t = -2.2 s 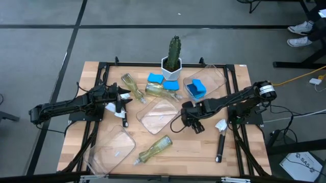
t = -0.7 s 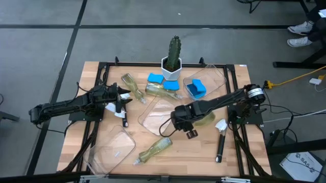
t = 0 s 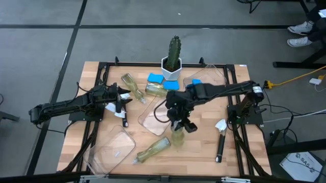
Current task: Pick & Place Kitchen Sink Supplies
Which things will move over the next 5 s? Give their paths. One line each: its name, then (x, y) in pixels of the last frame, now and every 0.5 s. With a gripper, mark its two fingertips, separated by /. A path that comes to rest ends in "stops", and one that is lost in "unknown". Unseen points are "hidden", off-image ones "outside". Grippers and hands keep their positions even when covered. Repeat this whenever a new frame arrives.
yellow soap bottle: (177, 134) (174, 119) (165, 102) (163, 100) stops
robot's right gripper: (175, 129)/(172, 126) (173, 115)/(171, 111) (164, 100)/(162, 96) (161, 97)/(159, 93) (160, 96)/(158, 86) (155, 98)/(153, 84) (158, 125)/(153, 111) (160, 145)/(154, 132) (159, 158)/(153, 146) (153, 157)/(147, 145) (153, 155)/(148, 143)

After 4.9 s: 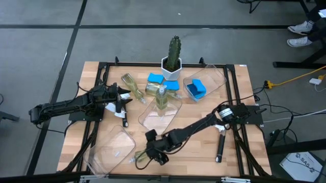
yellow soap bottle: (151, 150) (154, 149) (167, 146) (176, 144) (186, 138) (194, 131) (189, 128) (184, 116) (178, 105) (173, 100) (172, 98)
clear plastic container: (160, 115) (163, 112) stops
robot's right gripper: (153, 155)/(147, 143) (159, 151)/(155, 142) (169, 150)/(166, 141) (182, 147)/(180, 139) (192, 139)/(190, 131) (196, 133)/(197, 124) (190, 132)/(190, 123) (187, 119)/(189, 110) (177, 109)/(181, 100) (172, 104)/(176, 96) (171, 101)/(176, 94)

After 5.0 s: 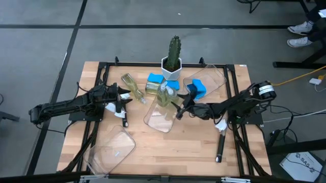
robot's right gripper: (171, 101)/(176, 94) (171, 101)/(176, 95) (170, 101)/(177, 93) (170, 101)/(177, 92) (173, 108)/(179, 98) (175, 117)/(180, 107) (171, 130)/(173, 118) (170, 131)/(172, 119) (178, 124)/(182, 113) (171, 134)/(171, 123) (169, 134)/(169, 129)

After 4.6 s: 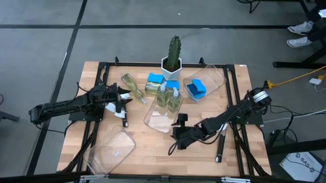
black-handled dish brush: (221, 140) (221, 140) (221, 140) (221, 140) (221, 140) (221, 140) (219, 140) (211, 142) (199, 146) (193, 150) (184, 150)
robot's right gripper: (170, 135)/(171, 125) (168, 134)/(168, 130) (163, 134)/(163, 133) (172, 143)/(173, 134) (199, 145)/(205, 137) (213, 145)/(221, 140) (214, 150)/(223, 147) (213, 150)/(219, 147) (200, 153)/(203, 151) (195, 156)/(197, 153) (189, 156)/(190, 153)

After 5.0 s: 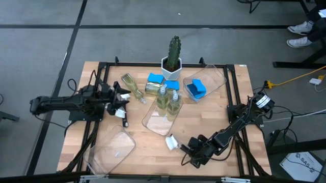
black-handled dish brush: (184, 150) (175, 152) (166, 141) (160, 138) (159, 137) (155, 128) (155, 128) (155, 128) (146, 128) (127, 133) (117, 144)
robot's left gripper: (132, 93)/(130, 101) (136, 102)/(134, 113) (137, 111)/(131, 122) (148, 113)/(145, 124) (156, 117)/(153, 128) (156, 123)/(152, 135) (161, 121)/(157, 133) (164, 128)/(163, 132) (158, 127)/(157, 131) (135, 132)/(134, 136) (126, 143)/(125, 146)
robot's right gripper: (189, 156)/(190, 153) (183, 162)/(184, 158) (168, 148)/(168, 143) (163, 144)/(162, 139) (160, 139)/(160, 134) (157, 129)/(157, 124) (157, 129)/(157, 124) (158, 130)/(158, 125) (159, 132)/(159, 125) (160, 135)/(160, 125) (160, 136)/(161, 126)

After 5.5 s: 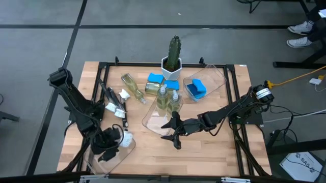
black-handled dish brush: (115, 146) (116, 147) (120, 144) (123, 144) (123, 146) stops
clear plastic container: (110, 151) (110, 151) (115, 150) stops
robot's left gripper: (118, 148)/(119, 151) (119, 147)/(120, 151) (124, 142)/(126, 146) (124, 142)/(126, 146) (125, 140)/(128, 145) (127, 124)/(128, 130) (130, 104)/(132, 109) (128, 98)/(129, 102) (119, 98)/(118, 102) (117, 100)/(116, 107) (115, 100)/(113, 108)
robot's right gripper: (161, 137)/(161, 127) (161, 136)/(160, 126) (160, 126)/(160, 116) (164, 116)/(164, 106) (165, 115)/(166, 105) (166, 115)/(166, 105) (167, 115)/(166, 106) (167, 115)/(167, 106) (167, 116)/(167, 106) (170, 119)/(169, 110) (171, 117)/(172, 108)

